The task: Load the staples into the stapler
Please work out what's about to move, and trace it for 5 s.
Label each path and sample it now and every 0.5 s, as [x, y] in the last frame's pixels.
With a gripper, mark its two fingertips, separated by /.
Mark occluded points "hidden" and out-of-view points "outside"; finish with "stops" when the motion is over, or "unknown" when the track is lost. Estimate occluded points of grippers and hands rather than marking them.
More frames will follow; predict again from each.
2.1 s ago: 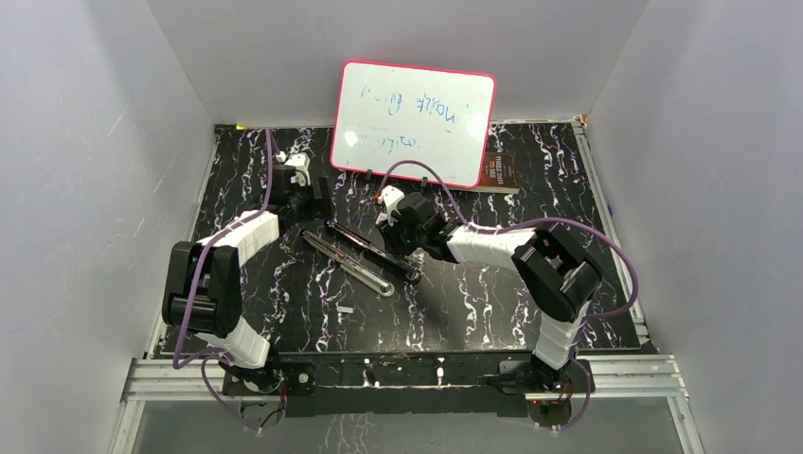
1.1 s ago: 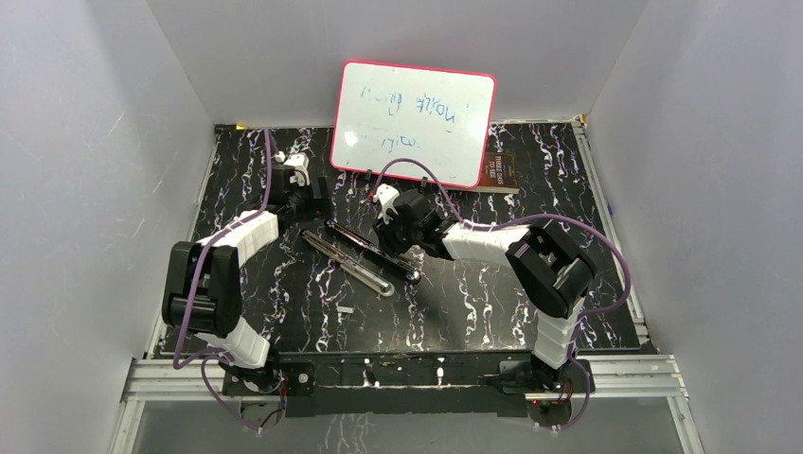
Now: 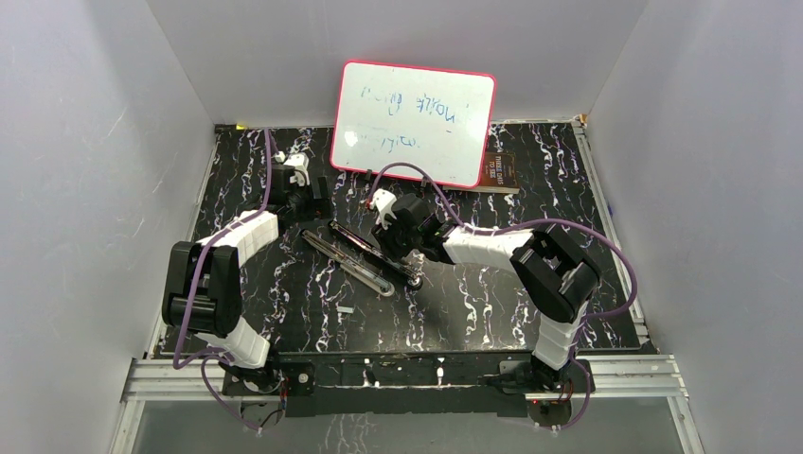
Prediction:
robot's right gripper: [382, 250]/[390, 241] [381, 250]/[390, 241] [383, 255]/[392, 245] [388, 259]/[397, 249] [401, 269]/[410, 259] [400, 261]/[410, 250] [367, 282]/[370, 269] [353, 313]/[354, 298] [353, 315]/[355, 298] [347, 317]/[349, 300] [345, 314]/[347, 304]

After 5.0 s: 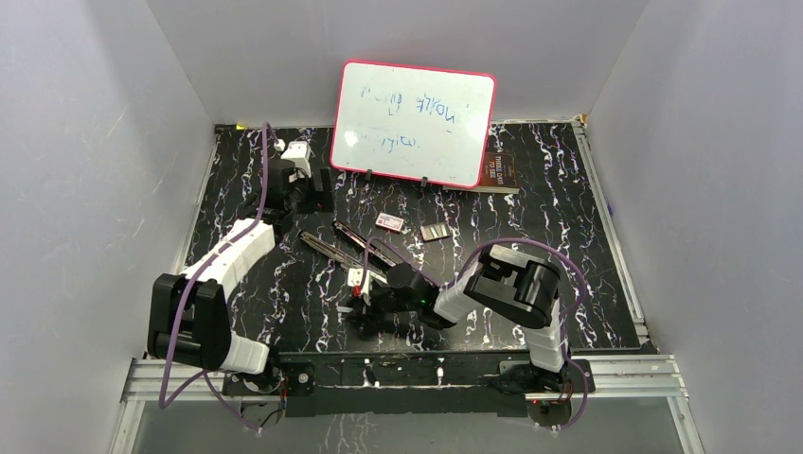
silver staple strip: [345, 310] [345, 309] [344, 308] [350, 299] [371, 272] [390, 249] [392, 252] [393, 256] stops
robot's right gripper: [345, 314]/[347, 303] [346, 314]/[348, 302] [347, 309]/[348, 307] [343, 303]/[343, 300] [358, 256]/[359, 253] [393, 253]/[395, 250] [391, 242]/[393, 240] [394, 257]/[396, 255] stops

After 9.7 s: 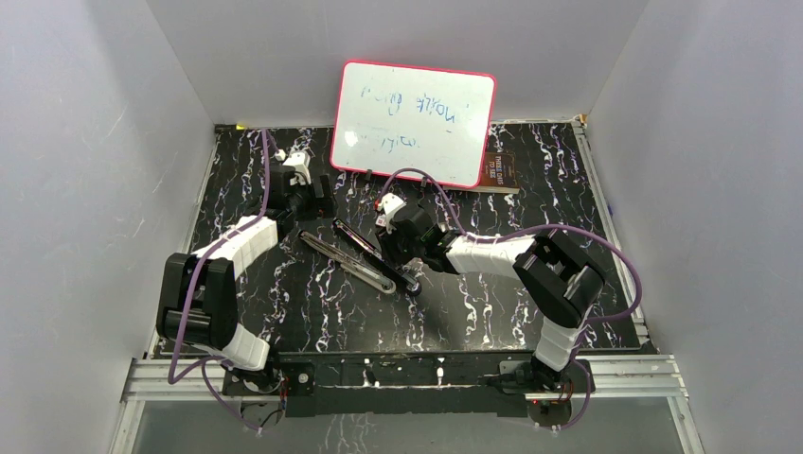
robot's right gripper: [383, 255]/[392, 248] [386, 259]/[395, 252] [388, 258]/[397, 251] [399, 258]/[411, 253] [395, 258]/[404, 256] [395, 263]/[403, 262] [397, 264]/[401, 264] [398, 256]/[400, 255] [405, 246]/[408, 245] [403, 246]/[406, 244] [396, 247]/[405, 240]

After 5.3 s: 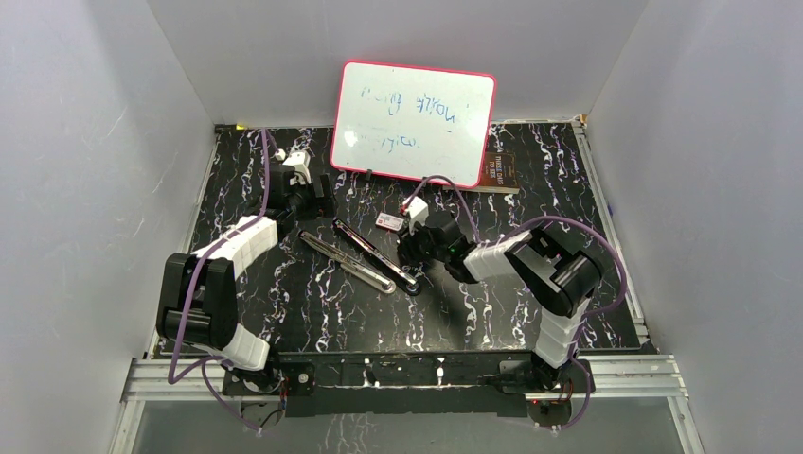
silver staple strip: [401, 257] [403, 243] [403, 243] [403, 242] [405, 241] [412, 237] [419, 233] [423, 231] [416, 235] [404, 243] [400, 249]
robot's right gripper: [399, 247]/[407, 240] [404, 248]/[412, 242] [404, 246]/[409, 242] [403, 245]/[406, 243] [402, 246]/[404, 244] [406, 240]/[408, 238] [416, 240]/[418, 238] [429, 229]/[431, 228] [409, 244]/[412, 242] [406, 246]/[409, 244] [401, 251]/[403, 249]

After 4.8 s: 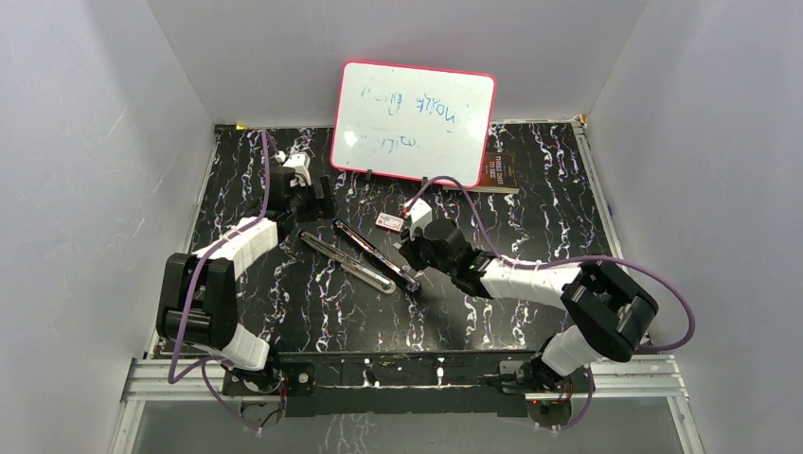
robot's right gripper: [401, 248]/[403, 247] [402, 251]/[405, 249] [408, 254]/[410, 252] [397, 249]/[399, 247] [385, 252]/[388, 251] [391, 255]/[393, 253] [390, 253]/[393, 251] [391, 255]/[393, 253] [390, 260]/[393, 258] stops

